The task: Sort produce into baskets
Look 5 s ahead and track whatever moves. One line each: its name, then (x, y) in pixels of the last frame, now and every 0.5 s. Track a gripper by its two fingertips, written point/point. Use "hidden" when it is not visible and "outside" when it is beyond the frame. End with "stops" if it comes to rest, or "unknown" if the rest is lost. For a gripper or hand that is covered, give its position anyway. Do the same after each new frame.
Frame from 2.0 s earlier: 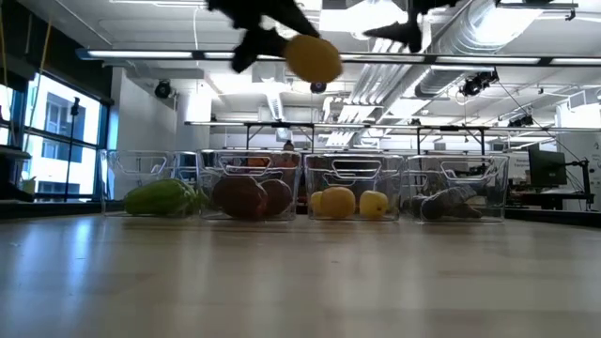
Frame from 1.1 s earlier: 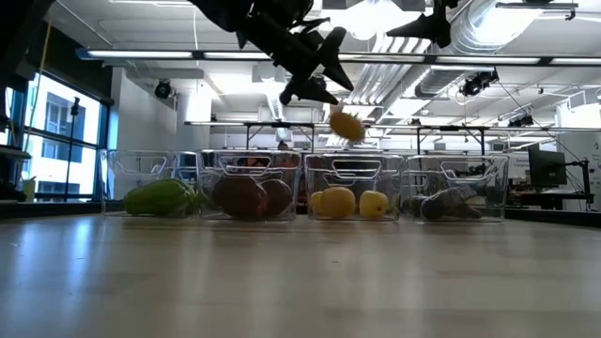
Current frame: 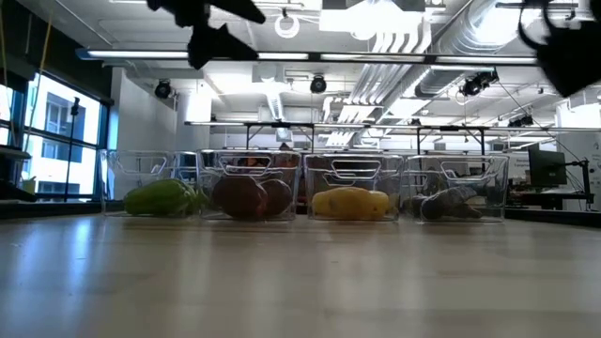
bright yellow lemon: hidden hidden hidden hidden hidden hidden hidden hidden (528, 126) (343, 96) (339, 113)
robot's left gripper: (261, 58)/(267, 26) (249, 76)/(258, 49) (243, 95)/(253, 71) (239, 118)/(250, 94) (234, 126)/(245, 105) (235, 126)/(246, 105) (235, 126)/(247, 105) (223, 93)/(229, 66) (211, 17)/outside outside outside
robot's right gripper: outside outside outside outside outside outside outside outside (453, 126)/(466, 142) (330, 85)/(342, 100) (328, 85)/(344, 101)

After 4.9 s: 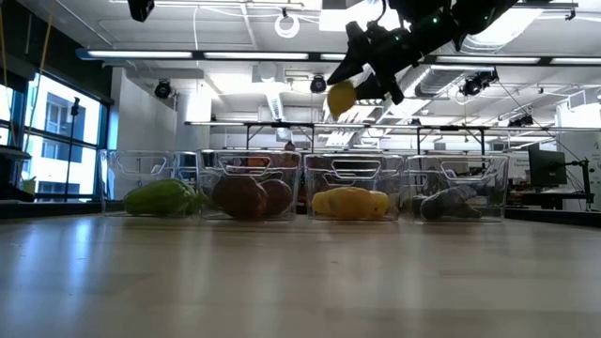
bright yellow lemon: (341, 98) (330, 174) (326, 205) stops
robot's left gripper: outside outside (186, 26)/outside (164, 67)/(160, 37) (161, 99)/(161, 69) (160, 108)/(162, 79) (161, 106)/(162, 78) (161, 106)/(162, 78) (161, 103)/(161, 75) (161, 103)/(161, 75) (162, 98)/(157, 78)
robot's right gripper: (329, 85)/(342, 99) (324, 41)/(342, 70) outside/(401, 16) outside/(426, 37) (451, 6)/(448, 56) (484, 10)/(468, 60) (482, 24)/(458, 72) (473, 74)/(458, 117) (476, 63)/(459, 107) stops

